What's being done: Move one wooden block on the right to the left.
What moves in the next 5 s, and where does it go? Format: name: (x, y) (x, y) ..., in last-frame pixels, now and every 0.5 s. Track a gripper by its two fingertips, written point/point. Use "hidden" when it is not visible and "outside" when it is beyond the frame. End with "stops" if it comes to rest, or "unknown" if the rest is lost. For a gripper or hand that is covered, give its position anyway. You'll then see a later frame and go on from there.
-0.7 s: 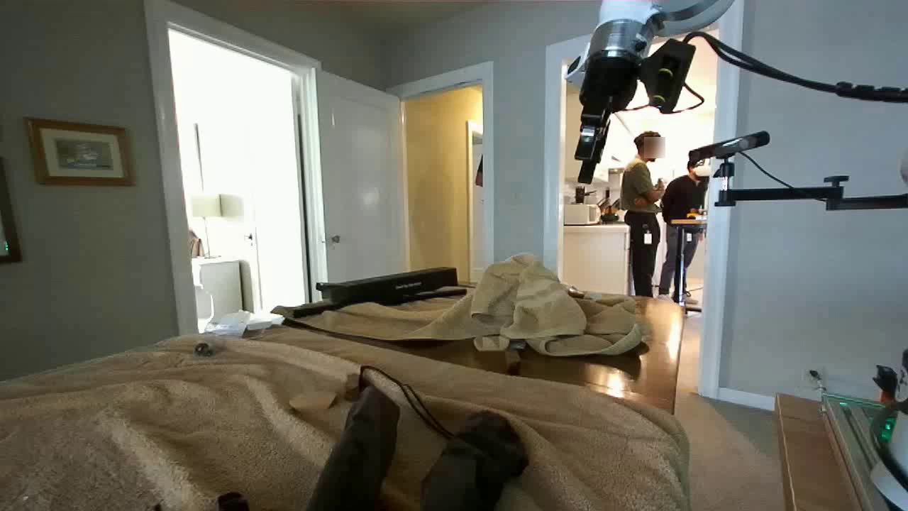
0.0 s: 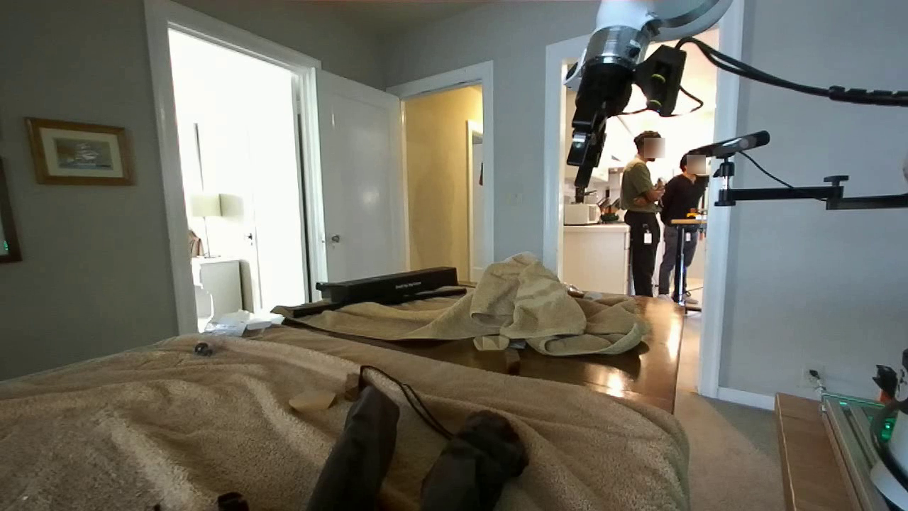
gripper: (581, 189)/(572, 170) (552, 233)/(539, 224) (545, 243)/(533, 236) (539, 253)/(535, 248) (516, 270)/(514, 274) (505, 289)/(504, 300) (495, 297)/(494, 311) (495, 304)/(494, 317) (492, 323)/(491, 335) (487, 339)/(486, 346) (479, 342)/(479, 346)

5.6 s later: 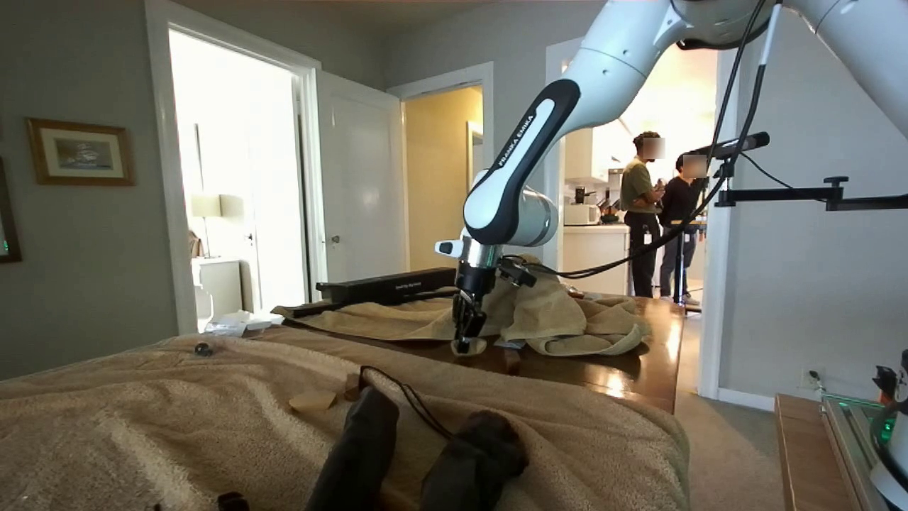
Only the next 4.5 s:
light wooden block: (468, 346) (462, 353) (471, 350) (481, 347) (482, 351) (483, 356) stops
gripper: (458, 347)/(462, 352) (449, 355)/(455, 362) (458, 352)/(466, 359) (475, 348)/(486, 354) (485, 350)/(497, 354) (488, 351)/(506, 356) (476, 337)/(516, 350) (490, 309)/(534, 319) (485, 275)/(537, 274) (472, 249)/(528, 242)

